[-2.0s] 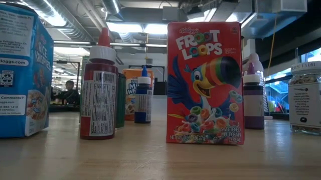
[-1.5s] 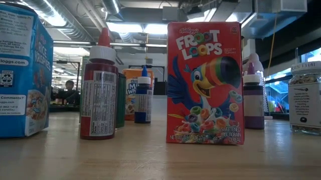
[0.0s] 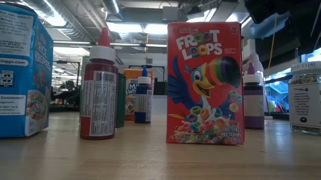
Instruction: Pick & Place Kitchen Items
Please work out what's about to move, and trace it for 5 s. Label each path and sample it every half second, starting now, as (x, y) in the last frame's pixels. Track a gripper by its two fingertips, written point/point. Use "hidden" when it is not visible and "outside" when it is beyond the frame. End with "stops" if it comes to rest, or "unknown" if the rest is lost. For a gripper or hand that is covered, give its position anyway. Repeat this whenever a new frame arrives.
robot's right gripper: (308, 37)/(312, 52) (303, 38)/(307, 55) (311, 61)/(315, 72) (304, 62)/(308, 75) (312, 65)/(316, 75) (305, 51)/(315, 64) (292, 57)/(300, 70) (300, 62)/(307, 73) (308, 76)/(313, 83) stops

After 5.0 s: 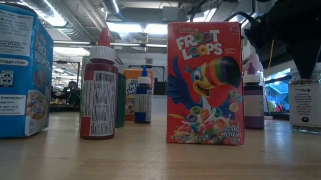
glass spice jar with white label: (308, 98) (308, 98) (315, 85) (289, 21) (230, 10) hidden hidden hidden hidden hidden hidden
robot's right gripper: (308, 78)/(314, 83) (309, 78)/(314, 82) (320, 59)/outside outside/(281, 8) (210, 22)/(214, 31) (184, 61)/(185, 64) (181, 75)/(179, 77) (183, 76)/(180, 78) (183, 86)/(180, 88) (183, 88)/(180, 90) (184, 89)/(181, 90)

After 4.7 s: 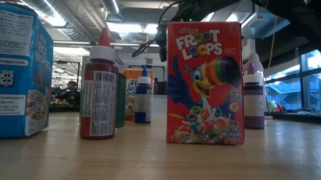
robot's right gripper: (183, 88)/(180, 90) (186, 88)/(182, 90) (179, 74)/(177, 75) (180, 40)/(181, 46) outside/(185, 16) outside outside outside outside outside outside

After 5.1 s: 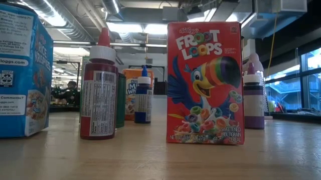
small yellow container: hidden hidden hidden hidden hidden hidden hidden hidden hidden (51, 44) (101, 44)
robot's left gripper: outside outside outside outside outside outside outside outside (16, 26)/(5, 18) (57, 39)/(53, 36) (104, 39)/(104, 38)

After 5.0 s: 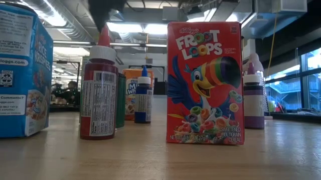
small yellow container: (101, 44) (116, 71) hidden hidden hidden hidden hidden hidden hidden hidden hidden
robot's left gripper: (104, 39)/(104, 38) (123, 64)/(125, 63) (122, 77)/(125, 76) (119, 87)/(122, 87) (120, 89)/(123, 89) (119, 90)/(122, 89) (118, 94)/(121, 94) stops

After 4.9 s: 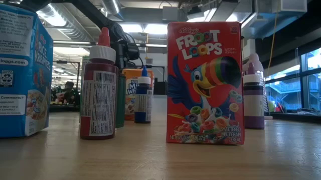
robot's left gripper: (118, 94)/(123, 94) (119, 90)/(124, 89) (119, 60)/(124, 57) (113, 29)/(116, 24) (115, 28)/(117, 21) (110, 30)/(112, 18) (77, 9)/outside outside (17, 29)/outside (9, 54)/outside (14, 70)/outside

